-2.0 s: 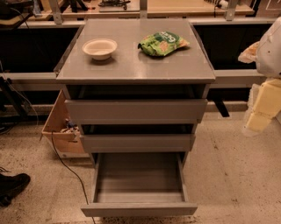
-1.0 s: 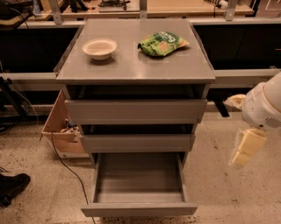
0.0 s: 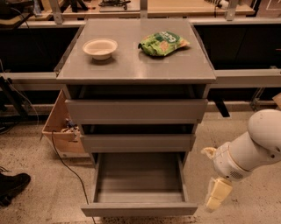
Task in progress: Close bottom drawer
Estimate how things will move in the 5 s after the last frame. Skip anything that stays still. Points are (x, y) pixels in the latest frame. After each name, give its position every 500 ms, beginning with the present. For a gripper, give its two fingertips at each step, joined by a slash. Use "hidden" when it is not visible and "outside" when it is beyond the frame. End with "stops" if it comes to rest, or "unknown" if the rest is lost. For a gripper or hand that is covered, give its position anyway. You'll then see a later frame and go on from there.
robot gripper with yellow fingers: (202, 151)/(209, 210) (200, 151)/(204, 211) (193, 155)/(192, 209) (185, 159)/(179, 206) (181, 163)/(175, 204) (181, 166)/(175, 205) (180, 170)/(174, 207) (180, 174)/(172, 209) (180, 178)/(170, 211) (175, 179)/(165, 211) (171, 180)/(162, 212)

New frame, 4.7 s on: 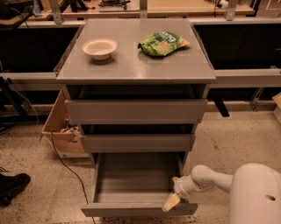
gray drawer: (139, 185) (139, 185) (139, 185) (139, 185) (139, 185) (139, 177) (139, 169) stops
robot gripper with yellow fingers: (173, 179)/(164, 210) (170, 181)/(161, 213) (167, 183)/(159, 215) (164, 186)/(157, 215) (159, 193)/(157, 211) (157, 183)/(155, 195) (156, 172)/(155, 179) (157, 166)/(154, 177) (159, 164)/(155, 178) (160, 173)/(160, 174) (162, 176)/(162, 178)

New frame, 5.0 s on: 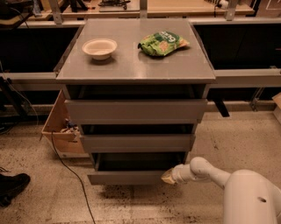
gray drawer: (139, 168) (139, 168) (139, 168) (139, 168) (139, 168) (139, 166) (139, 165) (139, 162) stops
robot gripper with yellow fingers: (162, 176)/(162, 178) (163, 180)/(163, 182) (163, 181)/(163, 183) (163, 181)/(163, 183) (162, 179)/(162, 181) (156, 174)/(156, 177) (152, 171)/(152, 173) (148, 166)/(148, 168) (144, 164)/(144, 166) (151, 168)/(151, 170) (163, 171)/(163, 173)

